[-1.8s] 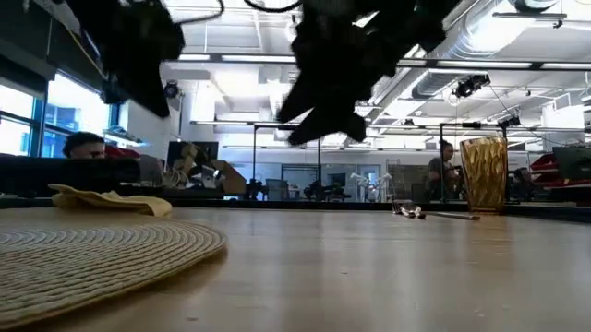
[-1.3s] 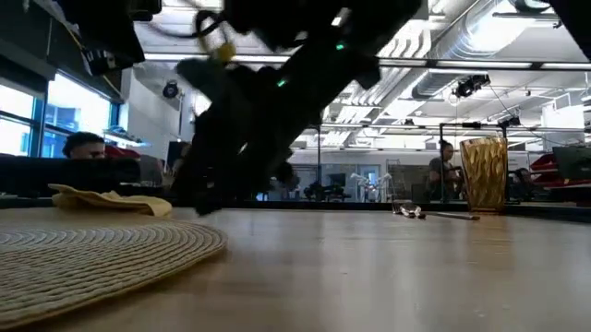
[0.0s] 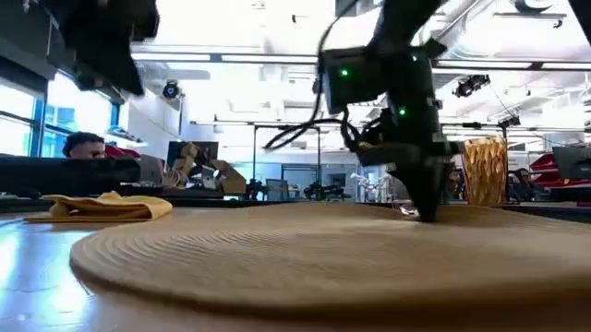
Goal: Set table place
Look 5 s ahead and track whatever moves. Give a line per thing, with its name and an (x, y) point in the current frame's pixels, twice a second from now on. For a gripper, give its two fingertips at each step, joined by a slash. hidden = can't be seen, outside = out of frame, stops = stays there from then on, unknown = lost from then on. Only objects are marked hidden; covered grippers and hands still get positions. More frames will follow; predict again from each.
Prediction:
round woven placemat: (346, 245) (275, 227) (338, 231) (327, 230) (322, 227) (301, 229) stops
yellow cloth napkin: (102, 208) (99, 207) (97, 211) (93, 211) (92, 211) (87, 211) stops
copper fork: (404, 211) hidden (404, 211) hidden hidden (404, 211) (404, 211) (404, 211) (399, 208) (359, 189) (267, 146)
left gripper: (141, 95)/(132, 92) (102, 195)/(88, 194) (74, 211)/(65, 208) (64, 215)/(57, 213) (65, 194)/(56, 192) (120, 130)/(112, 127) (145, 131)/(139, 129) (155, 138)/(149, 136) (180, 94)/(174, 91) (186, 48)/(180, 45) (156, 17)/(150, 16)
right gripper: (424, 220)/(431, 221) (396, 220)/(403, 220) (443, 221)/(450, 221) (435, 217)/(441, 217) (427, 205)/(432, 205) (393, 160)/(410, 163) (383, 181)/(402, 184) (390, 205)/(406, 206) (390, 208)/(399, 208) (351, 190)/(356, 191) (259, 146)/(263, 149)

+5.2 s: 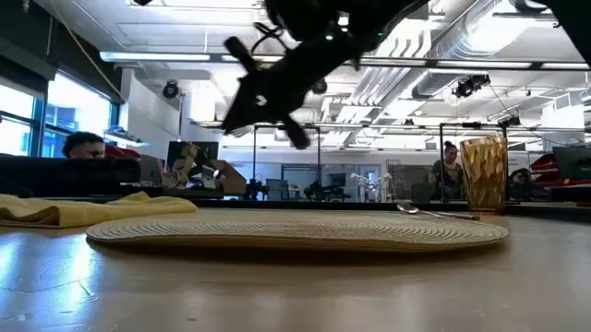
copper fork: (231, 129) (152, 166) (128, 191) hidden hidden hidden hidden hidden hidden hidden hidden
right gripper: (223, 128)/(226, 133) (150, 166)/(154, 170) (122, 191)/(127, 197) (127, 166)/(149, 188) (219, 149)/(249, 185) (368, 154)/(391, 198) (517, 159)/(533, 211) (586, 166)/(589, 216) outside outside outside

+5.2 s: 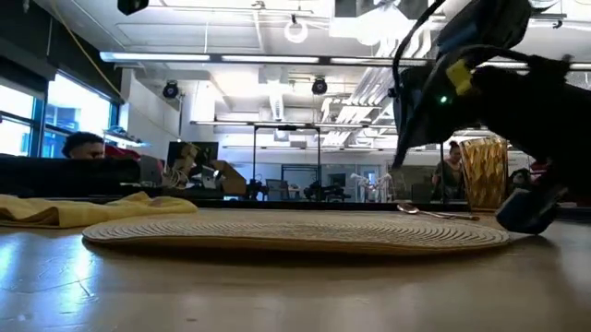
round woven placemat: (295, 231) (295, 231) (295, 231) (295, 231) (297, 231) (300, 231) (319, 233) stops
cream plate: hidden (585, 111) (480, 53) (344, 136) (291, 180) (294, 198) (308, 211) stops
right gripper: outside (582, 105)/(582, 124) (480, 83)/(480, 100) (384, 118)/(388, 131) (351, 149)/(357, 158) (359, 177)/(368, 184) (371, 200)/(393, 203) (383, 180)/(404, 189) (394, 150)/(411, 167) (419, 156)/(429, 161) (415, 190)/(427, 192)

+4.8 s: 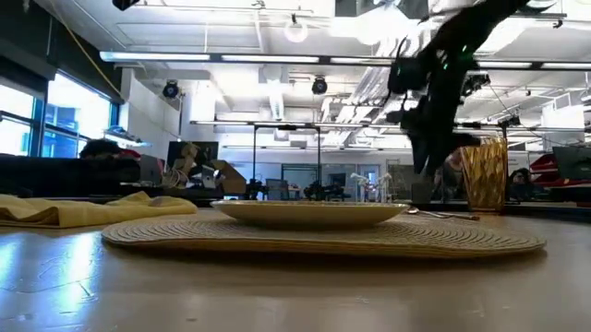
round woven placemat: (323, 233) (323, 233) (323, 233) (323, 233) (323, 233) (323, 233) (312, 234) stops
copper spoon: (422, 212) (422, 212) (425, 210) (438, 181) (431, 186) (418, 210) (418, 222) stops
left gripper: outside outside outside outside outside outside outside (157, 67)/(150, 65) (170, 148)/(161, 144) (159, 206)/(153, 203) (160, 209)/(155, 208)
right gripper: (417, 173)/(428, 178) (412, 214)/(426, 213) (419, 213)/(426, 213) (426, 189)/(432, 190) (419, 192)/(425, 192) (410, 211)/(419, 211) (400, 205)/(431, 209) (359, 160)/(388, 174) (380, 153)/(405, 166) (408, 162)/(427, 170) (409, 164)/(427, 171)

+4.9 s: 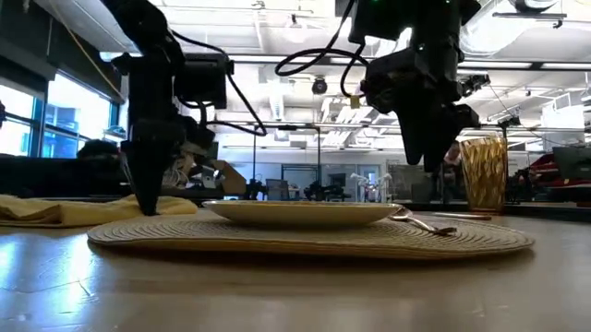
yellow cloth napkin: (87, 211) (127, 207) (118, 212) stops
copper knife: (458, 216) (458, 216) (458, 216) (458, 216) (458, 216) (458, 216) (458, 216) (458, 215) (445, 210) (440, 200) (448, 191)
left gripper: (152, 216)/(147, 215) (192, 184)/(187, 182) (201, 200)/(194, 198) (223, 126)/(214, 137) (236, 81)/(226, 99) (236, 80)/(226, 99) (236, 79)/(225, 99) (236, 79)/(225, 98) stops
right gripper: (412, 165)/(429, 172) (399, 161)/(417, 171) (401, 161)/(420, 171) (412, 156)/(429, 161) (426, 163)/(442, 166) (441, 189)/(459, 191) (457, 215)/(477, 216) (458, 217)/(467, 217) (452, 209)/(457, 210) (446, 196)/(451, 197) (449, 186)/(455, 187)

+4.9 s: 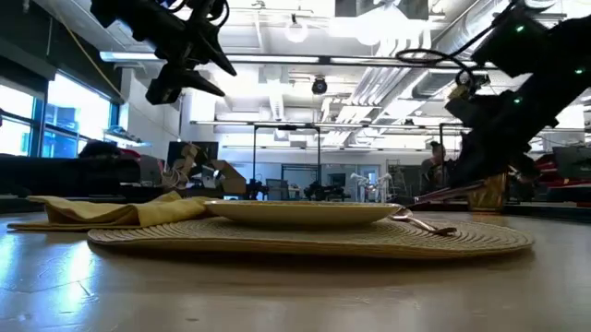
copper knife: (443, 194) (466, 183) (466, 208) (475, 213) (483, 218) (489, 221) (489, 221) (466, 219) (451, 197) (451, 220) (451, 220)
right gripper: (448, 186)/(453, 188) (455, 183)/(461, 184) (456, 209)/(463, 211) (459, 213)/(468, 214) (462, 216)/(473, 218) (464, 219)/(476, 221) (464, 219)/(473, 221) (462, 219)/(468, 220) (444, 194)/(451, 196) (442, 177)/(449, 180) (456, 218)/(465, 219)

